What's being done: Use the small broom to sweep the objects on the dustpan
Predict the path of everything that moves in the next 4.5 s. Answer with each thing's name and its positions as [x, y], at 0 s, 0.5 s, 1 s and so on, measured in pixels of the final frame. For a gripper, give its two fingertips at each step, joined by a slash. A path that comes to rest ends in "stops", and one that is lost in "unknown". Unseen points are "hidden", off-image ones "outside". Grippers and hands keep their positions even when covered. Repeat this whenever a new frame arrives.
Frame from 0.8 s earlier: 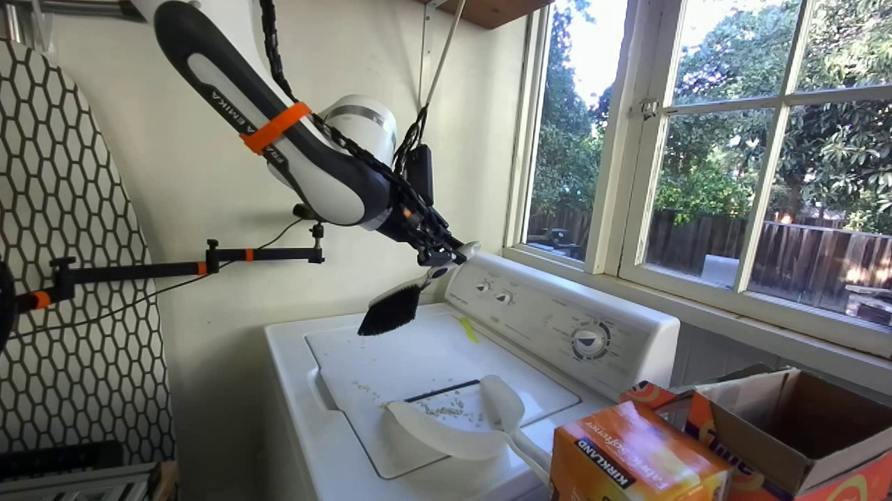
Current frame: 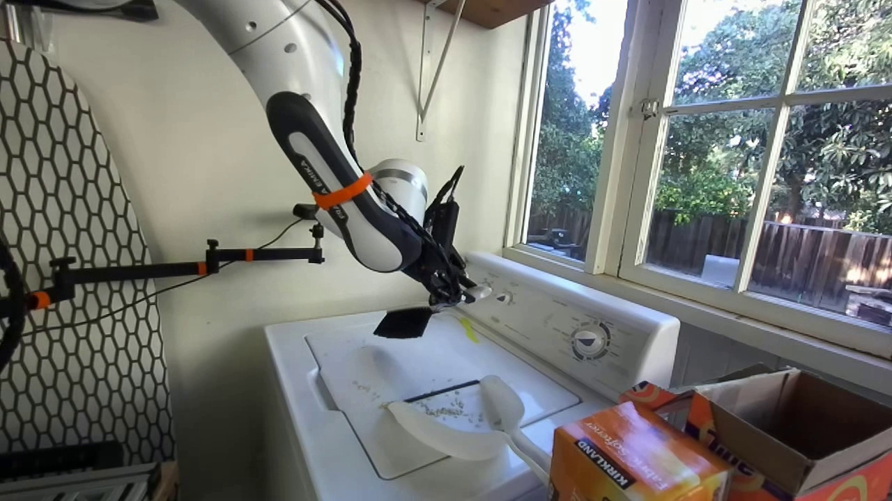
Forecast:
small broom with black bristles and white handle: [424, 315] [424, 320] [424, 325] [413, 337] [406, 342] stops
gripper: [473, 288]/[471, 299] [476, 312]/[472, 323] [468, 329]/[461, 339] [456, 355]/[447, 364] [447, 353]/[436, 363] [459, 335]/[431, 357] [465, 314]/[433, 335] [460, 298]/[424, 314] [459, 278]/[423, 292] [464, 281]/[425, 291]

